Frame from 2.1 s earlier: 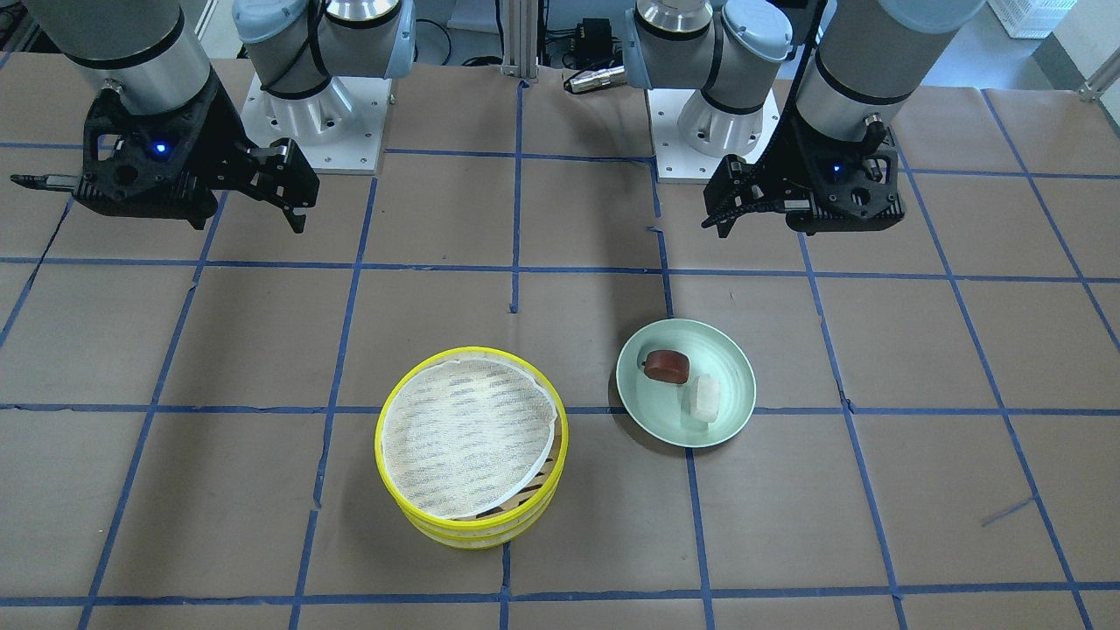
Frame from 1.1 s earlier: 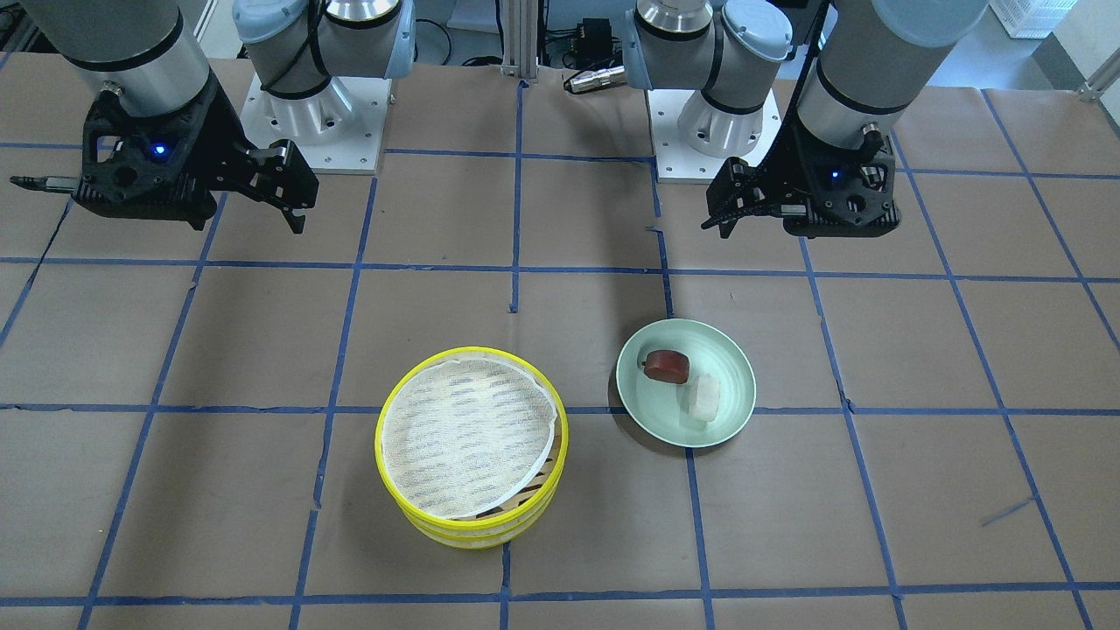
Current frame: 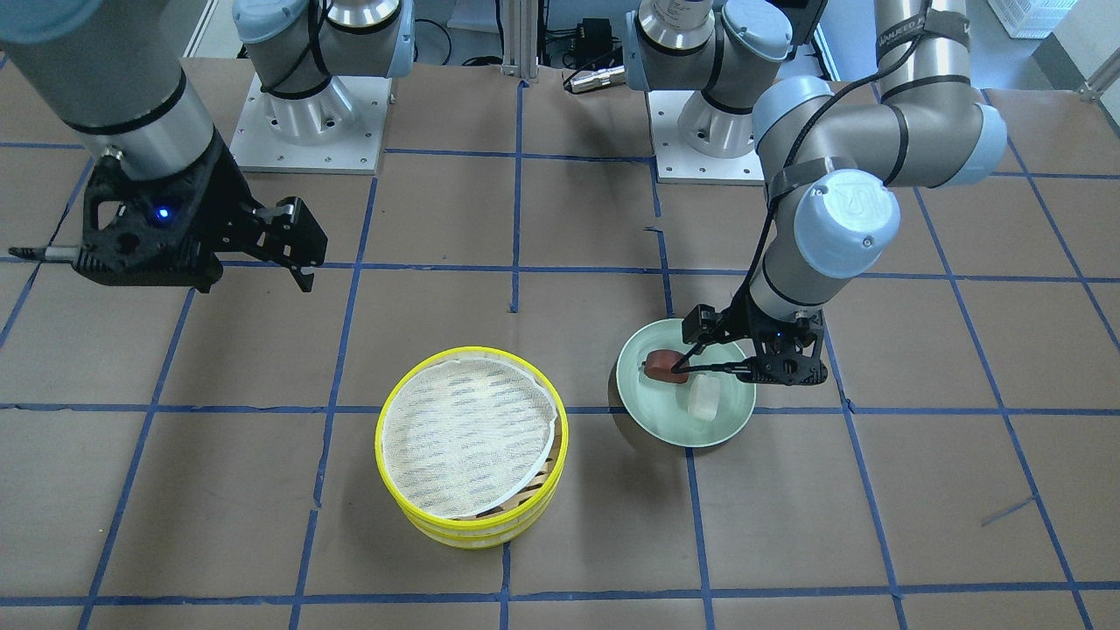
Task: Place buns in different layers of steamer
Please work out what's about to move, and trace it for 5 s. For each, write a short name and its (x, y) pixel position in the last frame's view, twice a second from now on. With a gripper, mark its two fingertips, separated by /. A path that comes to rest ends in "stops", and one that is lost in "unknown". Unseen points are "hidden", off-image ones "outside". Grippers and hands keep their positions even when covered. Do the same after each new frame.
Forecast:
yellow steamer layer with white cloth liner: (471, 439) (471, 439) (471, 439) (471, 439) (467, 426) (462, 413) (394, 404) (285, 400) (232, 394) (187, 389) (187, 389)
white bun: (703, 397) (703, 397) hidden hidden hidden hidden (739, 297) (725, 283) hidden hidden hidden
robot's left gripper: (765, 349)/(699, 347) (747, 387)/(686, 385) (742, 396)/(685, 394) (731, 400)/(696, 400) (720, 404)/(714, 404) (742, 358)/(737, 358) (740, 284)/(734, 284) (693, 288)/(688, 288) (551, 374)/(546, 375) (484, 436)/(478, 437) (503, 436)/(460, 443)
robot's right gripper: (306, 281)/(214, 282) (329, 352)/(243, 353) (375, 407)/(295, 407) (413, 426)/(343, 423) (407, 425)/(367, 423) (387, 414)/(380, 414) (318, 396)/(312, 396) (159, 399)/(151, 399) (99, 391)/(92, 391) stops

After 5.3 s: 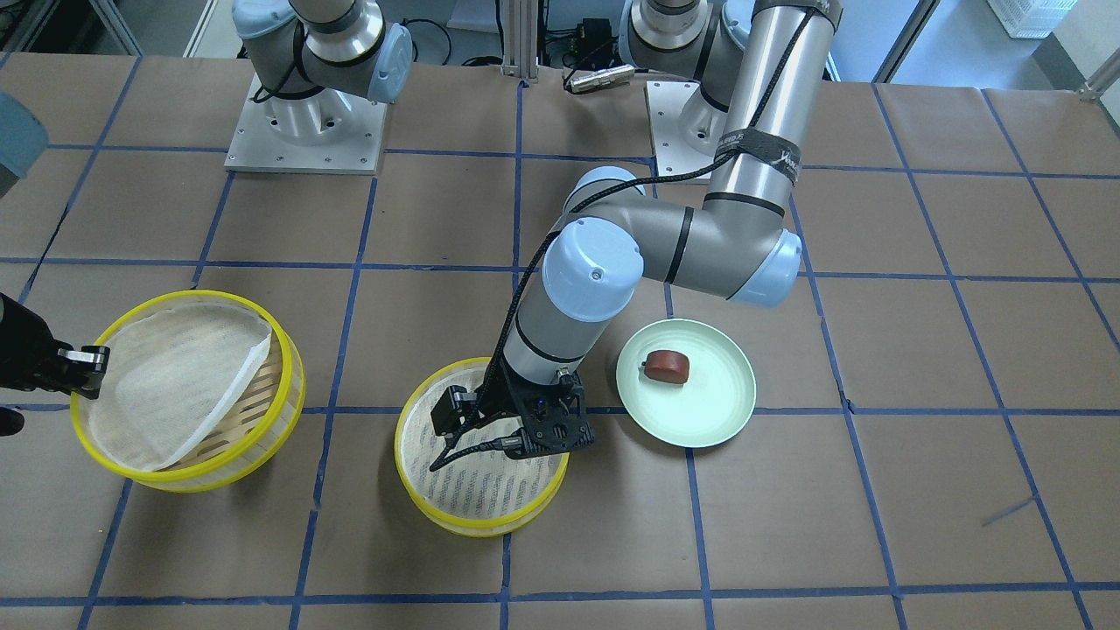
yellow steamer layer with white cloth liner: (187, 389) (190, 389) (238, 395) (291, 402) (344, 408) (407, 420) (472, 433) (490, 434) (482, 428) stops
robot's left gripper: (517, 433)/(454, 442) (533, 427)/(460, 430) (535, 425)/(461, 428) (577, 404)/(501, 405) (706, 367)/(636, 365) (725, 355)/(664, 358) (712, 365)/(655, 367) (695, 374)/(643, 379) (673, 374)/(661, 376) (702, 336)/(697, 337) (724, 279)/(719, 281)
robot's right gripper: (95, 390)/(88, 390) (98, 389)/(91, 389) (103, 389)/(95, 390) (136, 393)/(128, 393) (239, 395)/(232, 394) (361, 391)/(355, 390) (412, 410)/(406, 408) (408, 413)/(401, 411) (398, 405)/(392, 404) (398, 402)/(391, 401) (409, 407)/(370, 399)

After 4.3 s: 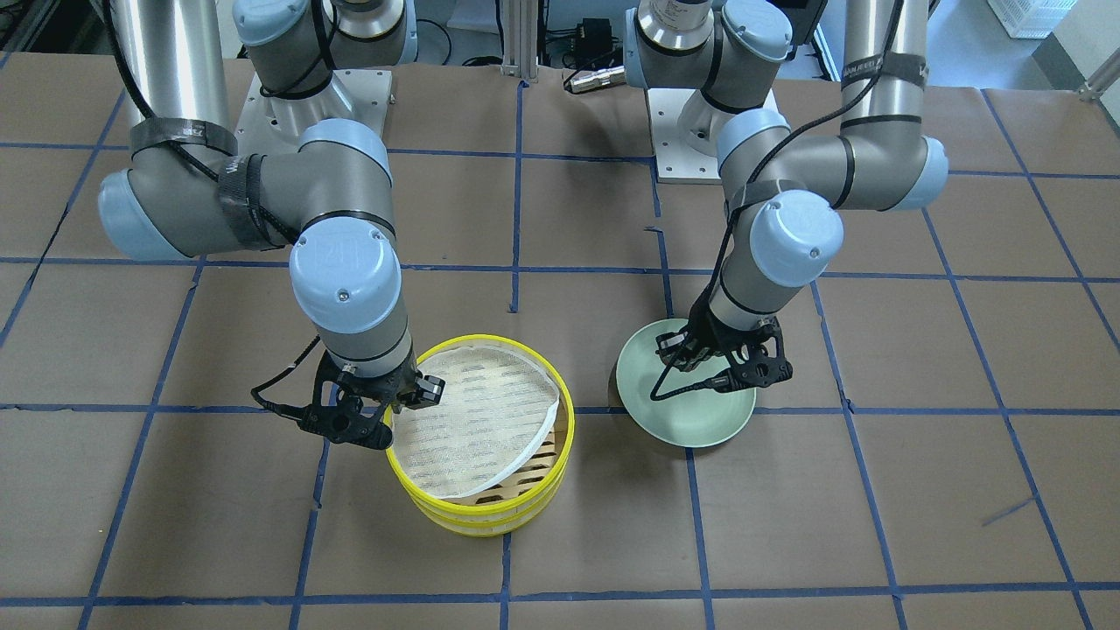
brown bun: hidden hidden hidden hidden (506, 429) (514, 441) (521, 452) stops
robot's left gripper: (687, 362)/(682, 363) (726, 289)/(721, 290) (690, 289)/(685, 291) (607, 353)/(602, 355) (534, 424)/(529, 427) (526, 452)/(509, 460) (563, 430)/(503, 449) (698, 384)/(624, 389) (784, 244)/(709, 247) (792, 206)/(716, 210) (793, 205)/(717, 208)
robot's right gripper: (397, 403)/(391, 401) (399, 403)/(390, 401) (401, 403)/(334, 390) (342, 322)/(257, 307) (353, 265)/(265, 258) (310, 230)/(214, 238) (311, 231)/(217, 242) (313, 231)/(220, 241) (310, 231)/(218, 241) (307, 231)/(214, 240) (302, 235)/(209, 236)

